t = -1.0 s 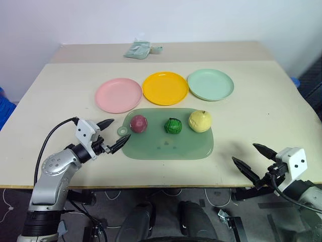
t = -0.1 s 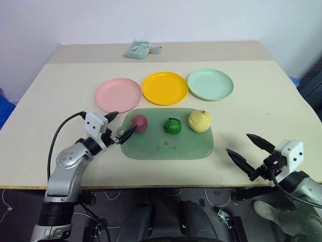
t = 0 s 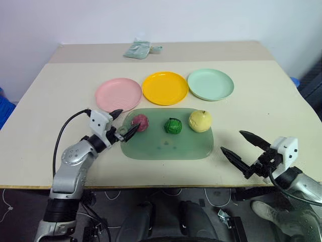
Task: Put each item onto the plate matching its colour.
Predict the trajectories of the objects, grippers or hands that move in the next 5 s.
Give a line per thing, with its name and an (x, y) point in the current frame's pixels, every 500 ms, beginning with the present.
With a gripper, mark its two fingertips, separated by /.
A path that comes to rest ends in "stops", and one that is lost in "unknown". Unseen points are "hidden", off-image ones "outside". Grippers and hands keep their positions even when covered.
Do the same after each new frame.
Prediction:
purple round fruit: (139, 124) (139, 123) (139, 123) (136, 117) (121, 90) hidden (111, 103) stops
left gripper: (123, 109)/(140, 124) (128, 111)/(143, 123) (132, 113)/(145, 122) (132, 109)/(143, 116) (114, 84)/(127, 88) (111, 87)/(133, 90) (144, 91)/(160, 103) (150, 103)/(163, 120) (141, 113)/(151, 132) (134, 120)/(144, 140) (133, 121)/(144, 140)
right gripper: (239, 131)/(220, 147) (226, 125)/(210, 143) (213, 119)/(199, 140) (205, 111)/(192, 134) (206, 95)/(190, 117) (207, 100)/(191, 120) (211, 108)/(195, 129) (203, 109)/(187, 129) (187, 111)/(175, 132) (175, 114)/(166, 134) (171, 117)/(165, 131)

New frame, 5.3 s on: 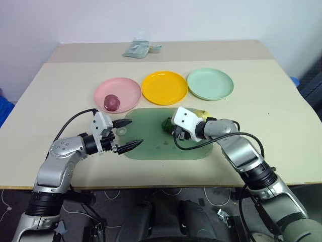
purple round fruit: (111, 103) (111, 103) (103, 105) (104, 105) (107, 104) (108, 104) (108, 104) (108, 104) (108, 104) (109, 104) (111, 103)
small green cabbage: (170, 126) (206, 50) (206, 85) (205, 89) (206, 91) (207, 91) (207, 91) (207, 91) (207, 91) (208, 91) (210, 91)
yellow pear: (200, 121) (200, 121) (192, 119) (194, 120) (195, 120) (195, 120) (195, 107) (178, 90) (164, 87) (159, 90) (154, 93)
left gripper: (132, 121)/(143, 140) (134, 115)/(146, 134) (135, 107)/(149, 126) (141, 109)/(153, 128) (140, 113)/(150, 134) (138, 116)/(146, 138) (136, 109)/(147, 130) (128, 100)/(145, 117) (124, 98)/(142, 114) (124, 100)/(141, 116) (122, 105)/(139, 120)
right gripper: (169, 119)/(164, 129) (205, 45)/(196, 54) (206, 78)/(197, 87) (221, 56)/(203, 67) (212, 90)/(193, 102) (203, 108)/(186, 119) (199, 99)/(184, 109) (182, 82)/(167, 92) (180, 88)/(165, 99) (197, 106)/(181, 120) (217, 128)/(199, 142)

